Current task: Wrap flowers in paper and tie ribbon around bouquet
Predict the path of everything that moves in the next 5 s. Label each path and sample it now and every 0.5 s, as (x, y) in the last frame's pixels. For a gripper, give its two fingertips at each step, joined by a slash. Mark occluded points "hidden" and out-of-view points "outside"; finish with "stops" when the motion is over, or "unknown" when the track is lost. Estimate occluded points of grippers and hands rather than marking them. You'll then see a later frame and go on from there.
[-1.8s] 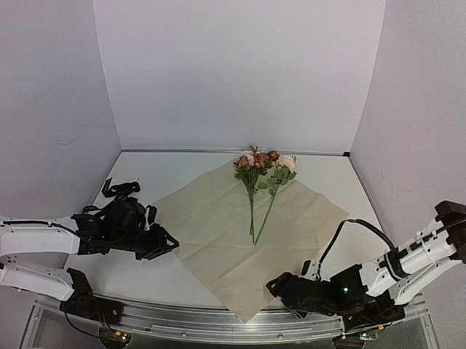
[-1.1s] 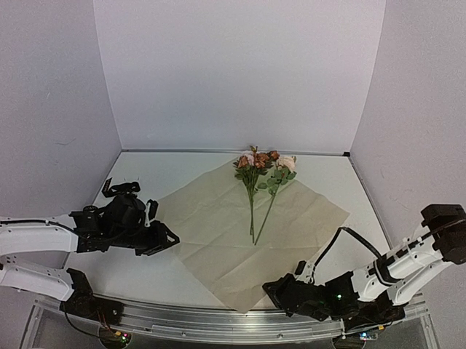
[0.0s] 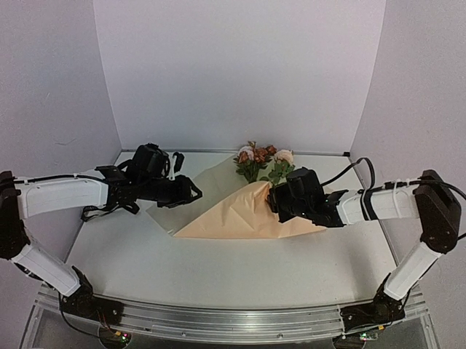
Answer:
left gripper: (202, 193)/(197, 198) (213, 199)/(208, 204) (224, 204)/(218, 209) (236, 210)/(229, 214) (214, 222)/(207, 227) (192, 233)/(184, 240) (178, 236)/(170, 244) (170, 234)/(162, 242) (171, 229)/(163, 237) (173, 225)/(167, 233) (176, 225)/(171, 235)
right gripper: (268, 195)/(269, 201) (262, 203)/(266, 209) (257, 212)/(262, 217) (251, 220)/(259, 225) (252, 225)/(259, 229) (253, 230)/(259, 233) (242, 233)/(248, 237) (225, 234)/(229, 239) (223, 236)/(226, 241) (226, 232)/(229, 237) (228, 229)/(231, 233)

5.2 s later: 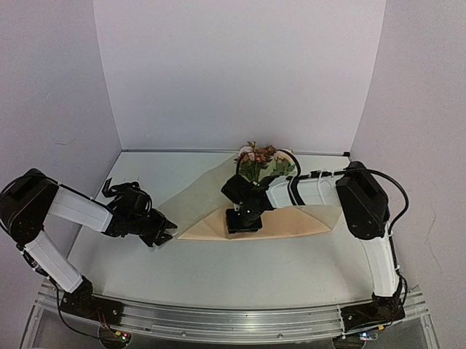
peach wrapping paper: (245, 204) (242, 203) (238, 202) (234, 202) (234, 203) (234, 204) (234, 207) (233, 212) (233, 216) stops
orange and pink flower bunch: (253, 174) (249, 175) (246, 175) (240, 176) (239, 176) (238, 177) (235, 179) (234, 182) (234, 185) stops
single cream rose: (277, 179) (275, 179) (273, 180) (270, 181) (269, 181) (269, 181) (269, 182) (267, 184) stops
left gripper: (178, 227)/(173, 237) (168, 219)/(164, 228) (158, 212)/(155, 218) (151, 207)/(149, 213) (151, 206)/(149, 212) (150, 210)/(147, 215) (147, 217)/(145, 221) (142, 220)/(142, 224) (140, 223)/(140, 227) (143, 219)/(142, 223) (145, 213)/(143, 218)
right gripper: (228, 229)/(231, 233) (230, 223)/(236, 227) (232, 218)/(240, 220) (241, 209)/(251, 211) (261, 186)/(270, 188) (268, 192)/(278, 195) (283, 219)/(297, 223) (289, 238)/(306, 243) (282, 230)/(299, 234) (265, 200)/(276, 203) (257, 189)/(266, 193)

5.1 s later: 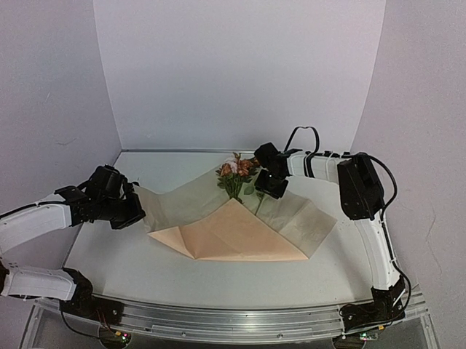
peach wrapping paper: (233, 217) (233, 217) (229, 220) (226, 226) (225, 226) (226, 227) (226, 229) (224, 229) (224, 230) (224, 231) (231, 232)
orange and pink flower bunch: (234, 186) (234, 186) (233, 189) (228, 192) (225, 193) (225, 193) (223, 194) stops
single cream rose: (265, 187) (265, 187) (263, 189) (257, 192) (253, 190) (250, 190) (240, 191) (237, 194) stops
left gripper: (145, 212)/(143, 217) (144, 212)/(143, 215) (139, 213)/(137, 217) (134, 217)/(133, 221) (138, 219)/(137, 223) (139, 220)/(137, 224) (138, 218)/(137, 223) (137, 217)/(136, 222) (138, 216)/(136, 221) (139, 215)/(137, 220) (184, 225)/(181, 229)
right gripper: (256, 188)/(265, 193) (254, 188)/(266, 195) (252, 194)/(263, 201) (245, 199)/(257, 205) (240, 198)/(252, 204) (238, 198)/(250, 202) (231, 198)/(241, 202) (228, 203)/(239, 207) (228, 205)/(243, 212) (227, 208)/(248, 216) (242, 217)/(261, 224)

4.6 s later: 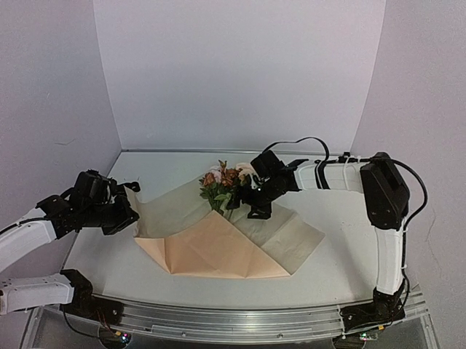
peach wrapping paper: (224, 231) (232, 232) (237, 232) stops
left gripper: (139, 215)/(137, 220) (190, 226)/(188, 230) (223, 233)/(220, 237) (226, 235)/(224, 239) (226, 233)/(224, 236) (218, 229)/(215, 233) (203, 222)/(199, 226) (194, 228)/(191, 232) (198, 250)/(195, 254) (204, 259)/(201, 263) (212, 265)/(208, 268)
right gripper: (227, 208)/(248, 217) (244, 218)/(262, 225) (246, 217)/(262, 224) (228, 201)/(241, 210) (230, 209)/(237, 214) (232, 215)/(236, 219) (234, 221)/(236, 226) (237, 230)/(238, 235) (242, 240)/(244, 245) (245, 242)/(247, 247) (252, 244)/(255, 249)

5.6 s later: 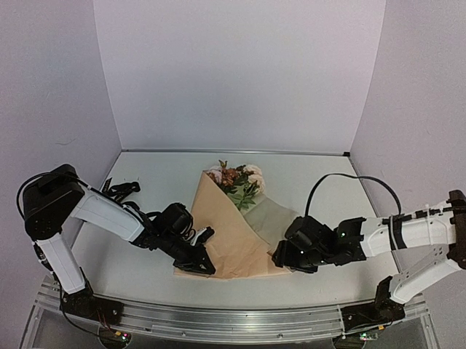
peach wrapping paper: (240, 230) (239, 230) (239, 229) (231, 225) (224, 221) (223, 221) (223, 222) (223, 223) (223, 225) (221, 228) (221, 228)
left gripper: (216, 270)/(212, 274) (215, 269)/(211, 272) (217, 265)/(213, 269) (225, 264)/(221, 268) (232, 263)/(229, 267) (233, 250)/(229, 254) (222, 251)/(218, 255) (209, 253)/(206, 256) (197, 254)/(194, 257) (197, 247)/(193, 251) (187, 247)/(183, 251)
right gripper: (272, 259)/(279, 266) (275, 266)/(286, 274) (286, 263)/(290, 268) (268, 251)/(271, 260) (250, 239)/(252, 251) (246, 236)/(248, 249) (240, 237)/(242, 249) (233, 239)/(235, 249) (226, 240)/(228, 249) (213, 243)/(217, 250) (211, 242)/(215, 246)

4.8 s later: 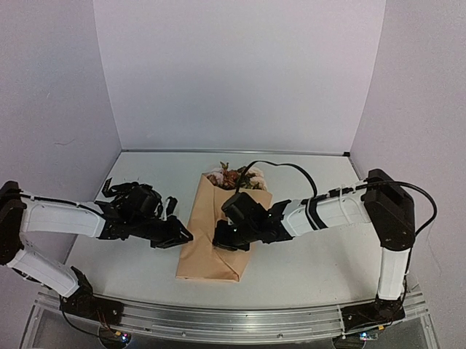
peach wrapping paper: (221, 228) (221, 228) (229, 224) (228, 223) (227, 224) (226, 224) (226, 224) (226, 224) (225, 220) (224, 216) (223, 215)
orange and pink flower bunch: (225, 197) (225, 197) (226, 194) (226, 194) (226, 194) (226, 194) (226, 194) (226, 194) (221, 191) (218, 189) (217, 188)
single cream rose: (243, 198) (243, 198) (246, 194) (245, 194) (245, 194) (245, 194) (245, 194) (245, 194) (240, 190) (236, 186) (235, 185)
left gripper: (193, 237)/(189, 241) (180, 259)/(176, 263) (198, 261)/(194, 265) (203, 252)/(199, 256) (201, 210)/(194, 216) (207, 210)/(201, 214) (209, 211)/(204, 215) (208, 211)/(203, 214) (206, 209)/(201, 212) (204, 206)/(200, 209) (204, 205)/(199, 208)
right gripper: (213, 243)/(217, 247) (209, 241)/(214, 245) (212, 233)/(217, 238) (212, 244)/(217, 248) (212, 244)/(217, 249) (212, 244)/(217, 249) (219, 249)/(224, 253) (230, 261)/(236, 265) (239, 258)/(244, 262) (239, 248)/(244, 252) (237, 243)/(244, 248)

